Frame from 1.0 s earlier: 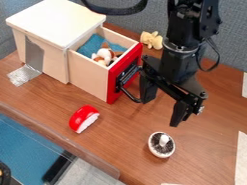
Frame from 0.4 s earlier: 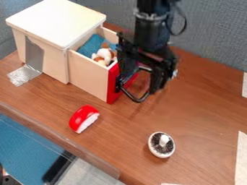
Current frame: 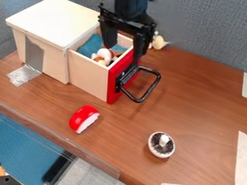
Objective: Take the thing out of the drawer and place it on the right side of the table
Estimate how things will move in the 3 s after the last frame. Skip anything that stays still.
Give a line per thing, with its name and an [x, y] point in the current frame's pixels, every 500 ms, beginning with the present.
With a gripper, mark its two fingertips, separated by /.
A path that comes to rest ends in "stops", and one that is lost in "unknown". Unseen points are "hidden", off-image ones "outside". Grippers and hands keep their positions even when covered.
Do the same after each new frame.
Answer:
brown and white plush dog: [106, 56] [106, 56] [106, 56] [106, 56] [106, 56] [107, 56] [134, 39]
black robot gripper: [110, 47]/[136, 60] [95, 40]/[120, 52] [87, 42]/[112, 54] [90, 50]/[111, 60] [92, 58]/[110, 66] [97, 59]/[108, 65] [127, 35]/[138, 40]

